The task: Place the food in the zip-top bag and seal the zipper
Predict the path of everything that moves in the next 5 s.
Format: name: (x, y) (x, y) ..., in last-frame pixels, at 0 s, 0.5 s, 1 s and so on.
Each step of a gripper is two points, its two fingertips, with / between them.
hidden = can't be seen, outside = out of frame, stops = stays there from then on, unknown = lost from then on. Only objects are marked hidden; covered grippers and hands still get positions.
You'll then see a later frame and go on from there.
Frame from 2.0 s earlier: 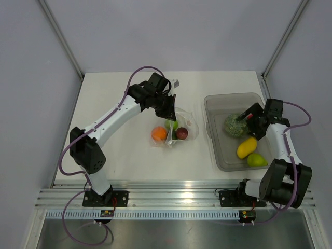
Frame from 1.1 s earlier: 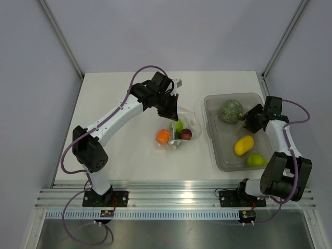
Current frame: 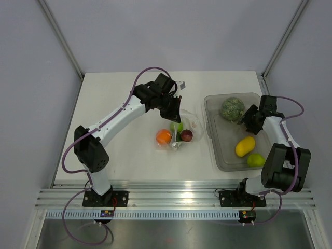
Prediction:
green netted melon: (232, 109) (232, 109) (236, 113) (235, 91) (220, 90) (203, 101) (206, 108) (203, 115) (198, 114) (196, 115) (198, 118)
clear dotted zip-top bag: (179, 130) (179, 131) (180, 130) (190, 126) (193, 121) (192, 122) (193, 121) (192, 121) (189, 122) (189, 124) (192, 122)
orange: (164, 136) (164, 136) (164, 136) (174, 136) (177, 132) (177, 131) (178, 133) (178, 133) (176, 137) (177, 140) (177, 134)
green apple: (176, 127) (177, 127) (177, 127) (186, 124) (189, 120) (188, 120) (185, 120) (183, 120) (177, 122) (175, 125) (183, 123)
dark red fruit: (187, 135) (187, 136) (187, 136) (196, 130) (199, 126) (199, 126) (199, 125) hidden hidden hidden hidden
dark green avocado: (177, 137) (177, 138) (178, 137) (186, 134) (189, 130) (189, 130) (189, 130) (188, 131) (187, 132) (187, 134) hidden
robot's left gripper: (180, 122)/(180, 122) (180, 123)/(180, 123) (180, 122)/(181, 122) (186, 117)/(187, 117) (191, 109)/(191, 109) (191, 110)/(192, 110) (191, 109)/(191, 109) (192, 109)/(192, 109) (193, 111)/(193, 111) (194, 112)/(194, 112) (192, 112)/(192, 112)
robot's right gripper: (239, 123)/(246, 129) (231, 123)/(240, 128) (241, 120)/(241, 120) (248, 104)/(248, 104) (238, 98)/(238, 98) (214, 116)/(214, 116) (215, 129)/(215, 129) (220, 126)/(220, 126) (210, 119)/(210, 119) (200, 124)/(201, 124) (198, 111)/(217, 114)

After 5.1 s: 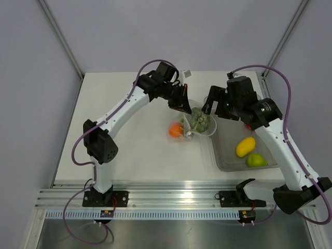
green netted melon: (199, 119) (195, 117) (193, 118) (185, 123) (175, 121) (180, 121) (177, 119) (175, 109) (177, 125) (175, 121) (176, 125)
clear dotted zip-top bag: (193, 121) (188, 123) (187, 122) (187, 123) (180, 121) (183, 120) (181, 119) (178, 109) (179, 124) (177, 120) (178, 124)
orange: (176, 130) (175, 140) (171, 136) (185, 139) (170, 142) (173, 140) (169, 137) (166, 126) (168, 141) (166, 138) (166, 141)
green apple: (186, 121) (173, 125) (173, 120) hidden hidden hidden hidden hidden hidden hidden hidden
dark red fruit: hidden hidden hidden (198, 116) (187, 121) (191, 119) (187, 120) hidden hidden hidden hidden
dark green avocado: hidden (185, 134) (182, 133) (195, 134) (184, 135) (188, 134) (183, 133) hidden hidden hidden hidden
robot's left gripper: (191, 112)/(191, 112) (191, 111)/(191, 111) (186, 111)/(186, 111) (170, 117)/(170, 117) (172, 113)/(172, 113) (174, 112)/(174, 112) (175, 114)/(175, 114) (177, 100)/(177, 100) (175, 118)/(175, 118) (176, 110)/(176, 110) (175, 114)/(176, 114)
robot's right gripper: (203, 109)/(222, 113) (206, 124)/(222, 129) (209, 125)/(209, 125) (203, 112)/(203, 112) (199, 112)/(199, 112) (201, 113)/(201, 113) (199, 119)/(199, 119) (195, 111)/(195, 111) (196, 127)/(196, 127) (190, 116)/(205, 120) (190, 127)/(191, 127)

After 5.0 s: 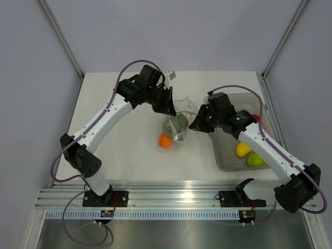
green netted melon: (175, 125) (179, 130) (179, 132) (178, 134) (176, 133) (167, 127) (168, 129) (168, 129) (167, 129) (168, 130) (170, 132)
clear dotted zip-top bag: (177, 123) (185, 131) (182, 133) (180, 134) (178, 133) (170, 126) (172, 129) (172, 128) (172, 127) (172, 123) (173, 126)
orange: (165, 141) (183, 150) (186, 151) (189, 152) (187, 151) (174, 144) (176, 146) (176, 146) (178, 145) (183, 141) (184, 140)
dark red fruit: hidden (198, 129) (195, 128) (194, 129) (191, 128) (176, 119) (177, 122) (178, 122) (177, 121) (174, 119) (174, 119)
dark green avocado: hidden (194, 140) (192, 140) (192, 141) (191, 139) (178, 131) hidden hidden hidden hidden hidden
robot's left gripper: (176, 114)/(176, 114) (162, 105)/(172, 107) (159, 107)/(170, 109) (159, 113)/(169, 116) (163, 116)/(163, 116) (162, 110)/(162, 110) (164, 114)/(164, 114) (165, 115)/(165, 115) (162, 118)/(164, 117) (147, 116)/(157, 117) (164, 127)/(172, 135)
robot's right gripper: (190, 127)/(192, 128) (183, 119)/(183, 119) (183, 121)/(183, 121) (183, 124)/(183, 124) (184, 124)/(184, 124) (179, 122)/(191, 119) (184, 133)/(197, 128) (176, 142)/(187, 137) (180, 135)/(180, 135) (185, 126)/(185, 126) (185, 129)/(185, 129)

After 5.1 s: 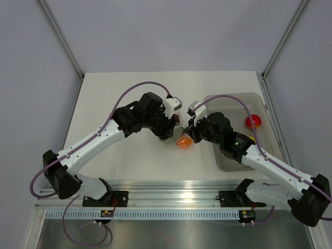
green netted melon: (171, 132) (173, 132) (175, 132) (176, 132) (175, 132) (174, 133) (174, 133) (174, 134) (175, 135) stops
clear dotted zip-top bag: (174, 127) (175, 127) (177, 127) (177, 127) (178, 127) (178, 127) (177, 128) (177, 128) (179, 130) (181, 133) (177, 135)
orange: (184, 141) (186, 139) (187, 138) (187, 138) (188, 139) (189, 141) (189, 142) (190, 142) (192, 141) (196, 139) (193, 140)
robot's left gripper: (166, 128)/(173, 135) (172, 130)/(172, 130) (174, 128)/(175, 128) (174, 128)/(175, 128) (169, 122)/(183, 133) (182, 115)/(186, 128) (187, 123)/(186, 137) (191, 124)/(190, 135) (190, 127)/(190, 129) (189, 125)/(189, 126) (173, 123)/(173, 123)
robot's right gripper: (185, 129)/(185, 129) (184, 129)/(190, 124) (189, 128)/(196, 122) (186, 128)/(192, 124) (188, 125)/(188, 125) (188, 127)/(188, 127) (187, 128)/(187, 128) (187, 128)/(187, 128) (189, 128)/(189, 128) (195, 124)/(195, 124) (200, 121)/(200, 121)

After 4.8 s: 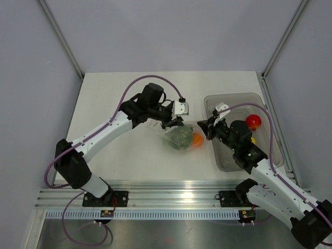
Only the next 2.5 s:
green netted melon: (179, 137) (174, 135) (177, 132) (176, 132) (167, 109) (151, 110)
clear dotted zip-top bag: (178, 135) (175, 135) (177, 131) (176, 132) (167, 108) (151, 108)
orange: (196, 140) (189, 140) (191, 138) (189, 138) (180, 116) (168, 110)
green apple: (169, 142) (161, 144) (163, 138) (162, 138) (154, 114) hidden
robot's left gripper: (183, 123)/(183, 124) (164, 125)/(164, 125) (149, 120)/(150, 121) (147, 121)/(148, 122) (143, 95)/(144, 95) (111, 75)/(131, 80)
robot's right gripper: (199, 121)/(199, 121) (202, 120)/(202, 120) (206, 120)/(206, 120) (206, 121)/(206, 121) (193, 99)/(193, 99) (179, 109)/(191, 104)

